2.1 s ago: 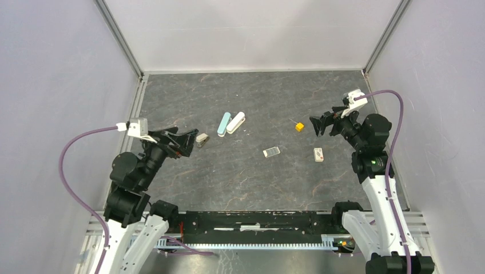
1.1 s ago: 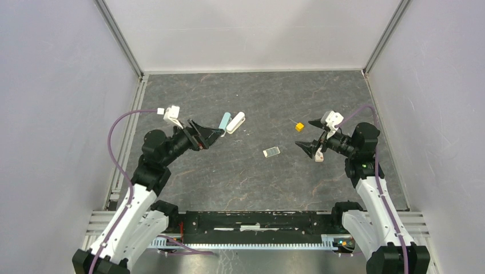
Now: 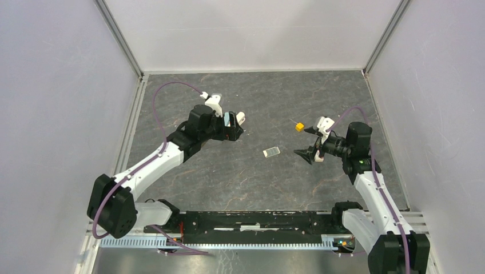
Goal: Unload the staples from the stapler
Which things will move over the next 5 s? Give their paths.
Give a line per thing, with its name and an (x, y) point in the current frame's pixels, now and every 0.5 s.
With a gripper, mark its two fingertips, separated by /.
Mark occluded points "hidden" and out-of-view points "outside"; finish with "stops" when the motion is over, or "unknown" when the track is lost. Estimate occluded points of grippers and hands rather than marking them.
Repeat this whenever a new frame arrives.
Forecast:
white stapler: (236, 123) (236, 123) (236, 123) (236, 123) (236, 123) (236, 123) (236, 125) (236, 135) (239, 158) (244, 165) (247, 168)
robot's left gripper: (224, 128)/(241, 130) (234, 124)/(250, 128) (237, 114)/(252, 117) (236, 110)/(253, 113) (235, 113)/(247, 118) (236, 117)/(245, 121) (238, 118)/(242, 120) (240, 123)/(245, 125) (241, 149)/(244, 152) (246, 155)/(249, 159) (251, 159)/(253, 164)
robot's right gripper: (294, 149)/(304, 130) (295, 148)/(305, 130) (296, 148)/(306, 129) (295, 148)/(306, 129) (294, 149)/(304, 129) (293, 149)/(303, 129) (293, 149)/(303, 129) (289, 155)/(297, 136) (284, 160)/(290, 140) stops

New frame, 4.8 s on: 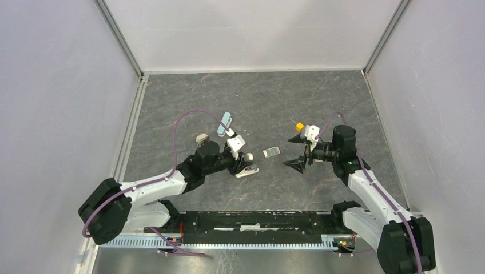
white stapler: (246, 167) (249, 171) (249, 175) (250, 176) (251, 176) (253, 177) (254, 177) (254, 176) (253, 175) (250, 178) (246, 179)
robot's left gripper: (249, 157)/(252, 161) (252, 161)/(255, 166) (252, 167)/(254, 172) (252, 168)/(254, 173) (254, 167)/(255, 173) (255, 168)/(257, 174) (256, 169)/(258, 175) (256, 167)/(257, 173) (252, 165)/(254, 172) (249, 167)/(251, 172) (238, 162)/(240, 164)
robot's right gripper: (283, 162)/(288, 141) (280, 167)/(284, 145) (271, 182)/(267, 160) (267, 186)/(262, 166) (265, 186)/(261, 169) (264, 185)/(260, 172) (263, 184)/(260, 174) (263, 181)/(261, 174) (264, 177)/(262, 170) (264, 186)/(261, 180) (260, 190)/(257, 185)

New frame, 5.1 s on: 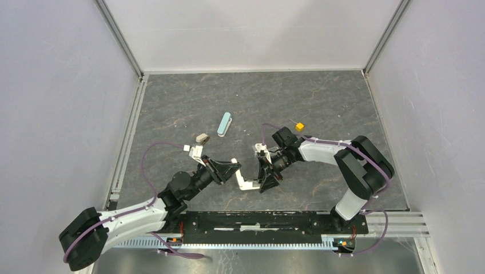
white stapler: (246, 179) (245, 179) (244, 179) (242, 175) (242, 174) (242, 172) (242, 171) (241, 171) (237, 165) (238, 158) (239, 149)
robot's left gripper: (237, 162)/(239, 163) (234, 161)/(236, 160) (233, 165)/(235, 161) (233, 173)/(234, 167) (232, 172)/(232, 167) (233, 170)/(234, 165) (233, 168)/(233, 162) (231, 168)/(231, 163) (218, 175)/(218, 170) (217, 169)/(217, 164) (234, 147)/(235, 142)
robot's right gripper: (259, 190)/(257, 185) (266, 180)/(265, 169) (273, 180)/(269, 158) (266, 185)/(262, 165) (256, 183)/(259, 163) (253, 185)/(256, 165) (249, 176)/(251, 165) (251, 172)/(252, 166) (248, 178)/(246, 173) (256, 177)/(256, 177) (265, 168)/(265, 164)

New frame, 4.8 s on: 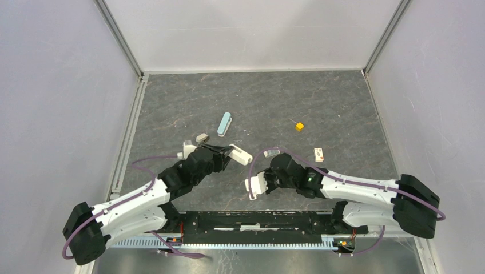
white stapler: (238, 154) (242, 139) (246, 124) (248, 117) stops
light blue stapler: (224, 124) (224, 124) (224, 124) (224, 124) (224, 124) (224, 124) (224, 124) (224, 124) (224, 125) (222, 129) (220, 151)
robot's left gripper: (231, 153)/(232, 147) (238, 139)/(243, 139) (255, 112)/(259, 116) (253, 117)/(256, 121) (252, 110)/(256, 116) (241, 105)/(254, 118) (221, 106)/(237, 109) (223, 112)/(234, 114) (224, 118)/(232, 120) (224, 119)/(229, 121) (220, 138)/(225, 139)
robot's right gripper: (261, 172)/(261, 172) (272, 158)/(273, 147) (278, 158)/(279, 146) (279, 157)/(280, 146) (279, 158)/(280, 146) (281, 157)/(283, 145) (280, 158)/(282, 146) (280, 159)/(281, 147) (280, 159)/(281, 147) (279, 160)/(280, 148) (274, 184)/(270, 165)

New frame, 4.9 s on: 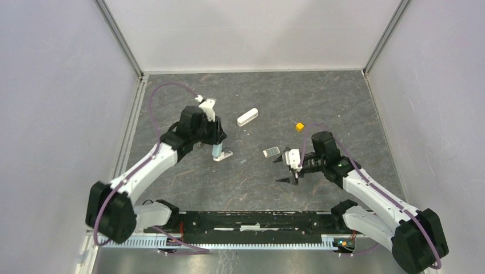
light blue stapler: (220, 150) (224, 162) (226, 165) (226, 159) (225, 159) (222, 160) (221, 158) (225, 160) (229, 163) (231, 165) (227, 168)
robot's left gripper: (220, 135)/(225, 136) (215, 155)/(219, 152) (215, 153)/(217, 148) (215, 153)/(217, 148) (215, 152)/(216, 147) (213, 155)/(215, 150) (214, 155)/(215, 149) (216, 155)/(217, 150) (221, 158)/(222, 153) (218, 158)/(219, 153) (214, 168)/(215, 162)
robot's right gripper: (275, 180)/(272, 162) (257, 187)/(252, 169) (249, 183)/(249, 165) (245, 171)/(253, 154) (236, 170)/(241, 154) (233, 162)/(235, 157) (234, 165)/(236, 158) (231, 166)/(235, 152) (231, 158)/(233, 151) (238, 161)/(240, 156) (236, 170)/(236, 164)

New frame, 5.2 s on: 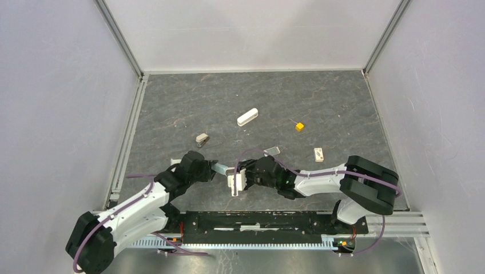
light blue stapler: (225, 170) (226, 159) (228, 142) (226, 130) (224, 120) stops
robot's left gripper: (215, 167)/(215, 161) (218, 152)/(219, 148) (224, 133)/(229, 133) (233, 117)/(238, 119) (226, 111)/(231, 113) (221, 107)/(232, 112) (206, 112)/(224, 118) (197, 134)/(213, 142) (199, 133)/(211, 141) (198, 135)/(206, 140) (198, 136)/(205, 139)
robot's right gripper: (237, 170)/(236, 164) (242, 177)/(240, 156) (257, 165)/(257, 141) (261, 166)/(261, 142) (263, 167)/(262, 143) (265, 167)/(264, 143) (265, 170)/(264, 146) stops

